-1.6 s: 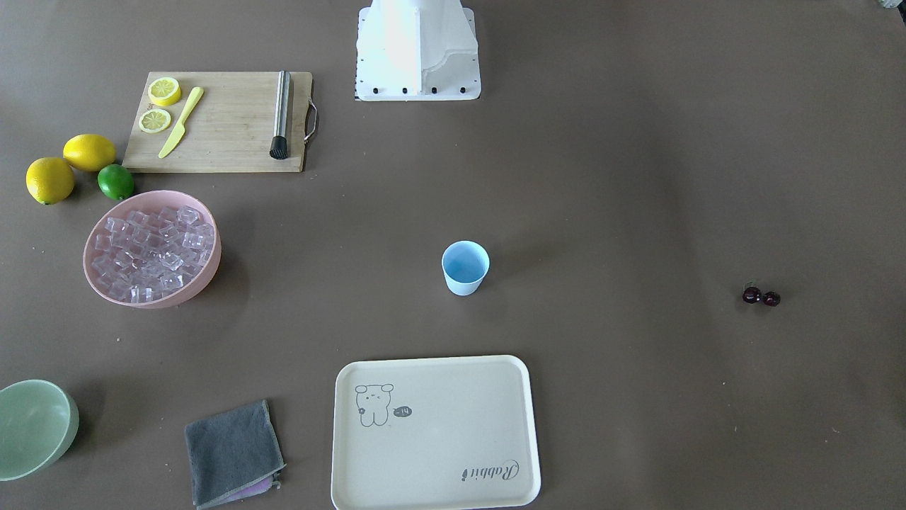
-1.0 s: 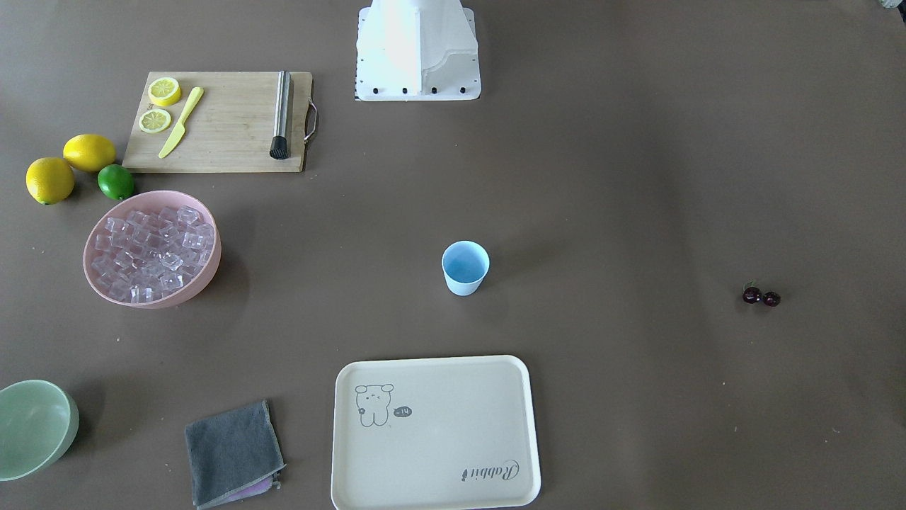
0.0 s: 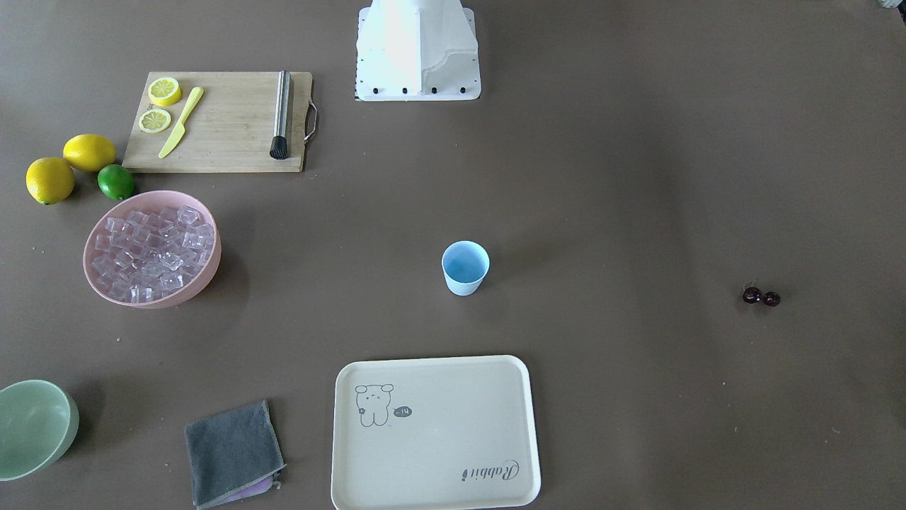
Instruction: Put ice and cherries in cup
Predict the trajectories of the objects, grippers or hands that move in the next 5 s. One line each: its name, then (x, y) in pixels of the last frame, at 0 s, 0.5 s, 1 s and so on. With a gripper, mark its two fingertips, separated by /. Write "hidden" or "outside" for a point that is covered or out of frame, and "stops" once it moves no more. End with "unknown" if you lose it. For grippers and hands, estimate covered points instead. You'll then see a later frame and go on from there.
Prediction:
robot's right gripper: outside outside outside (14, 262)/outside (134, 253)/(70, 272) (188, 253)/(129, 268) (197, 249)/(141, 262) (188, 255)/(131, 266) (185, 263)/(128, 274) (188, 269)/(131, 280) (181, 277)/(138, 285)

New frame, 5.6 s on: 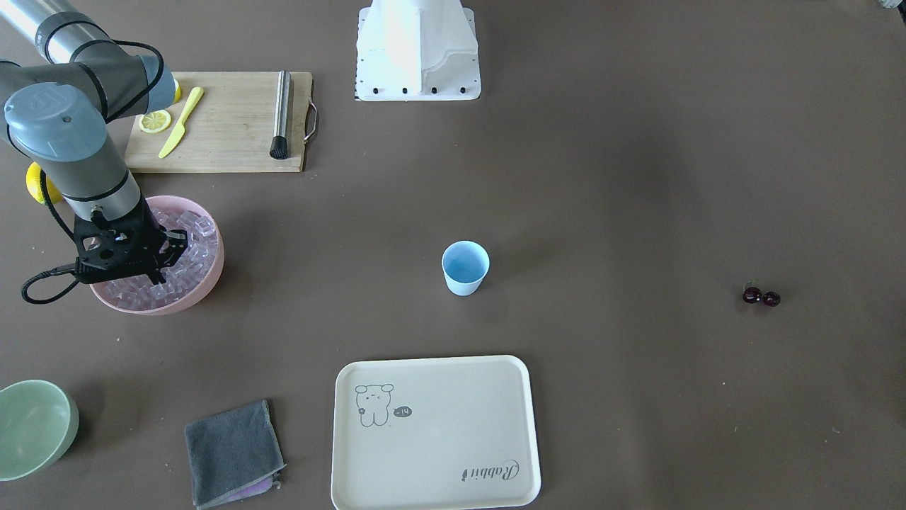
robot's right gripper: (165, 281)/(161, 282) (166, 277)/(165, 278) (183, 272)/(143, 278) (193, 267)/(134, 271) (193, 269)/(134, 271) (189, 272)/(149, 274) (190, 272)/(158, 274) (185, 274)/(159, 275) (170, 275)/(170, 275) (159, 279)/(158, 279) (165, 280)/(139, 281)

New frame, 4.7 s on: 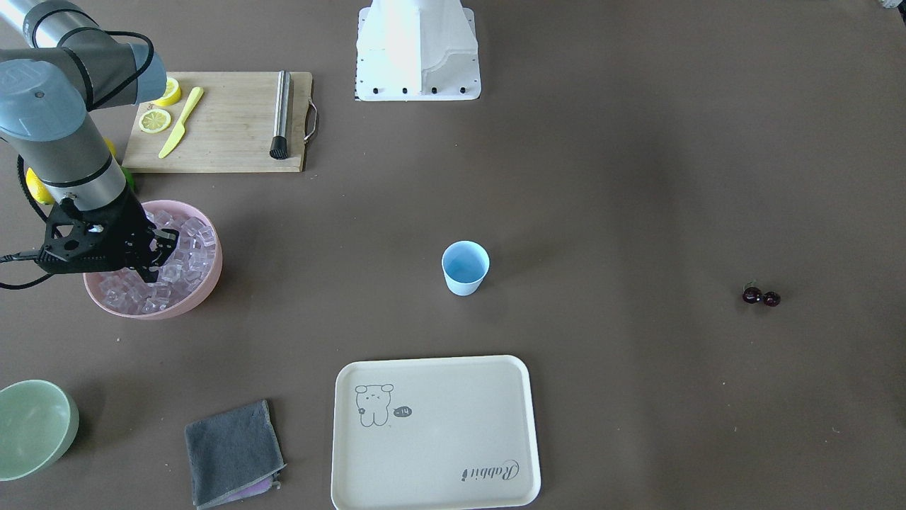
clear ice cube: (168, 273) (168, 273) (168, 273) (167, 273) (164, 273) (158, 273) (152, 273) (168, 273) (242, 273) (346, 273) (438, 272)
robot's right gripper: (156, 280)/(153, 280) (172, 278)/(130, 280) (183, 276)/(139, 278) (184, 276)/(138, 278) (183, 275)/(152, 277) (179, 275)/(161, 276) (172, 275)/(153, 276) (170, 276)/(149, 278) (254, 271)/(232, 276) (380, 272)/(360, 280) (458, 273)/(440, 282)

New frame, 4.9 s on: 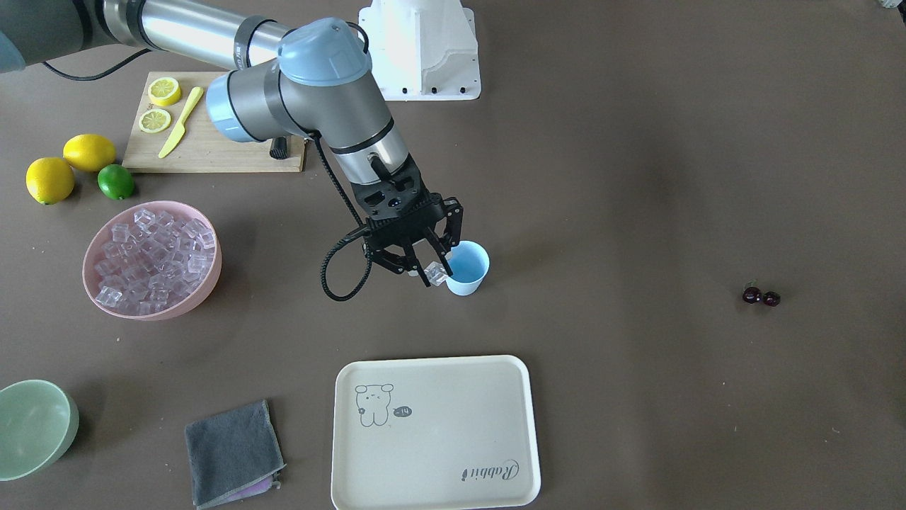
clear ice cube: (436, 273) (453, 261) (464, 254) hidden hidden hidden hidden hidden hidden hidden hidden
robot's right gripper: (449, 276)/(430, 285) (474, 265)/(458, 273) (482, 252)/(456, 266) (476, 238)/(425, 267) (394, 250)/(338, 277) (311, 260)/(248, 279) (209, 263)/(145, 270) (148, 278)/(87, 271) (144, 296)/(90, 278) (142, 303)/(99, 285) (139, 306)/(98, 288)

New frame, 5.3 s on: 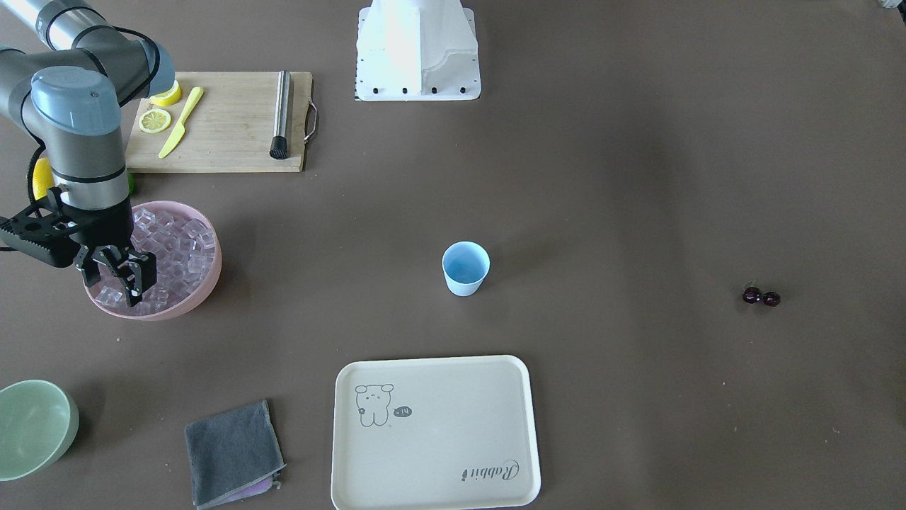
clear ice cube: (110, 297) (110, 297) (110, 297) (109, 297) (147, 296) (234, 294) (321, 292) (401, 269) (425, 268) (442, 270) (459, 272)
robot's right gripper: (135, 305)/(96, 287) (129, 303)/(91, 284) (125, 302)/(95, 287) (124, 299)/(112, 293) (120, 296)/(108, 291) (201, 296)/(188, 293) (328, 288)/(313, 288) (415, 262)/(400, 264) (456, 257)/(443, 260) (474, 253)/(461, 257) (480, 252)/(458, 260)

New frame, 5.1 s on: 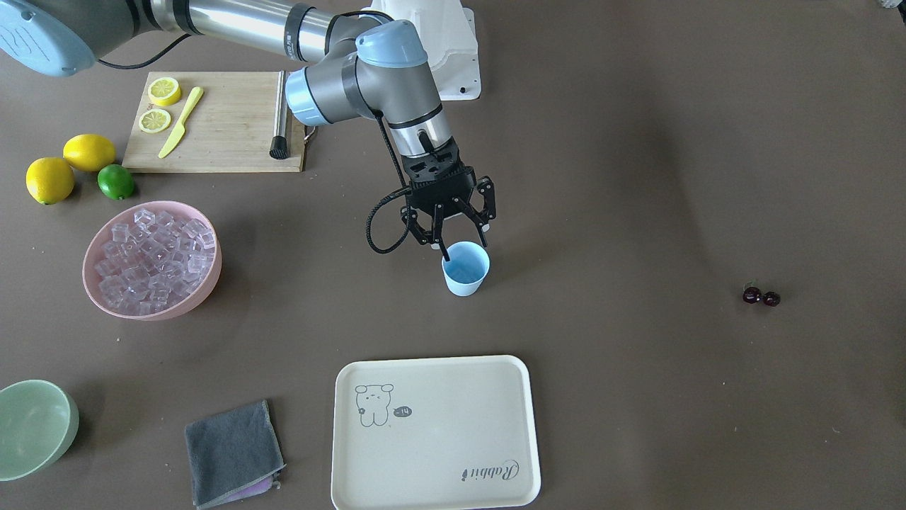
robot's right gripper: (483, 251)/(455, 261) (469, 255)/(414, 276) (339, 260)/(278, 280) (200, 245)/(136, 264) (127, 237)/(62, 250) (128, 235)/(78, 244) (147, 236)/(100, 245) (169, 232)/(127, 244) (158, 238)/(115, 251) (156, 241)/(115, 254) (157, 243)/(123, 253)

